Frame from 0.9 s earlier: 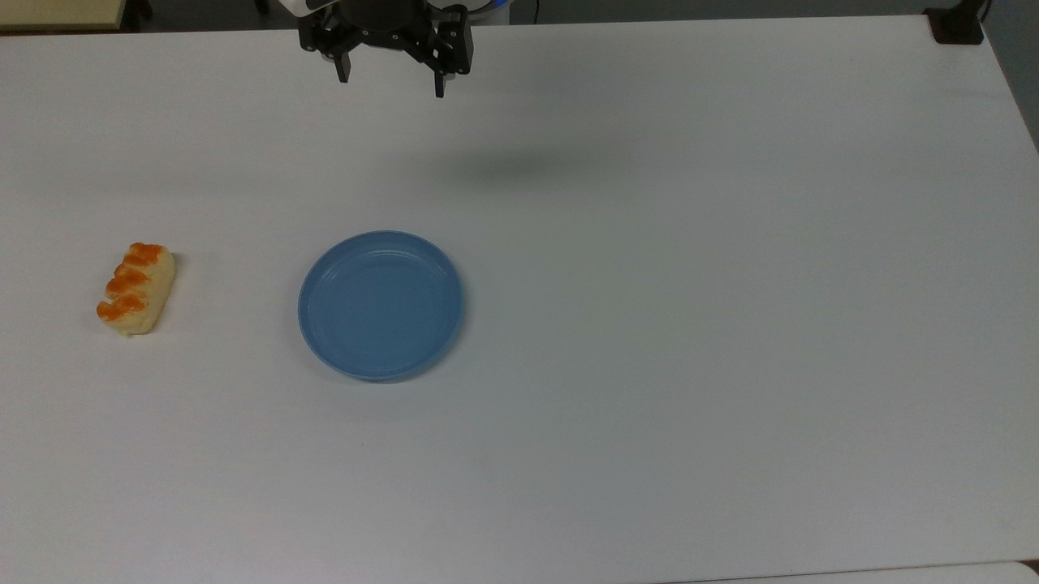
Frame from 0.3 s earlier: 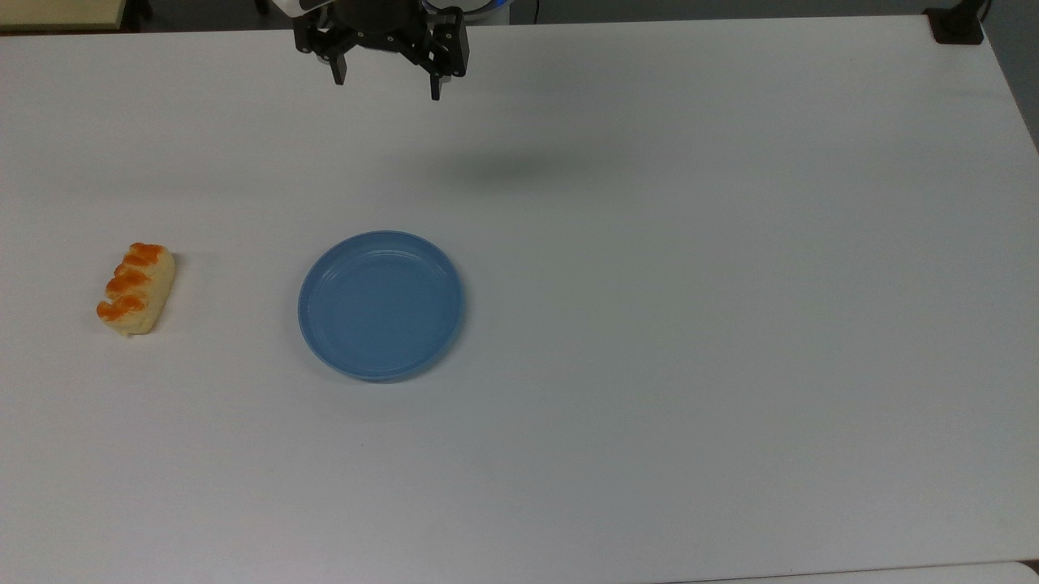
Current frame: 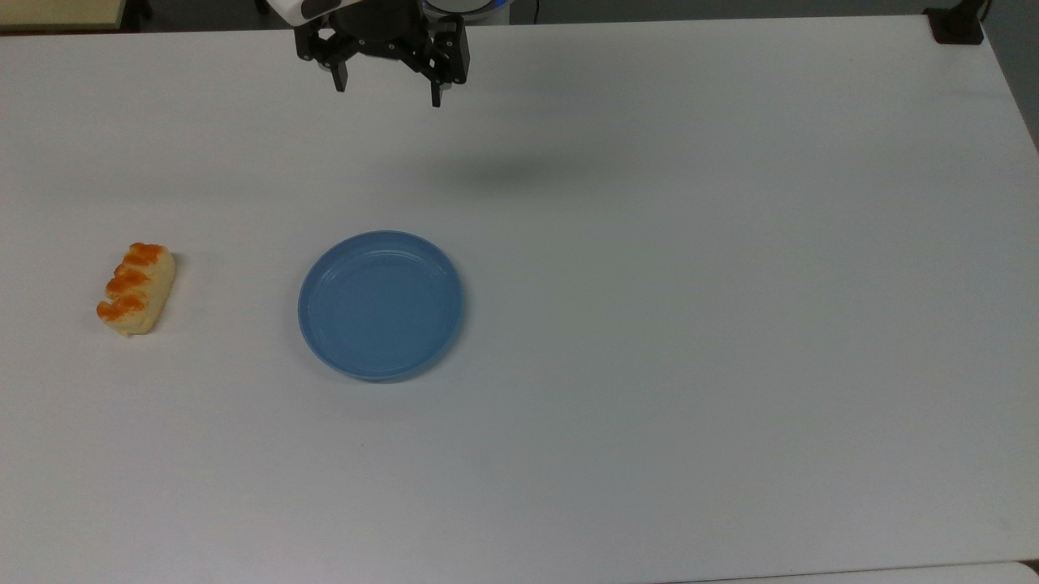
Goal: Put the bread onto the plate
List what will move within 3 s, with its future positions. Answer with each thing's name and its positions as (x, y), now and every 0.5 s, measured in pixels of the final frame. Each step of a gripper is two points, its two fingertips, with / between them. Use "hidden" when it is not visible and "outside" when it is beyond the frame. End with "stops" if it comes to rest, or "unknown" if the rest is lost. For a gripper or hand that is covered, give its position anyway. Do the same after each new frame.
bread roll with orange top: (136, 289) (136, 289) (136, 289) (138, 291) (130, 291) (281, 297) (396, 304)
gripper: (345, 86)/(432, 99) (184, 144)/(266, 163) (68, 213)/(139, 243) (107, 286)/(168, 314) (119, 296)/(142, 307) (253, 298)/(277, 306) (409, 310)/(439, 317)

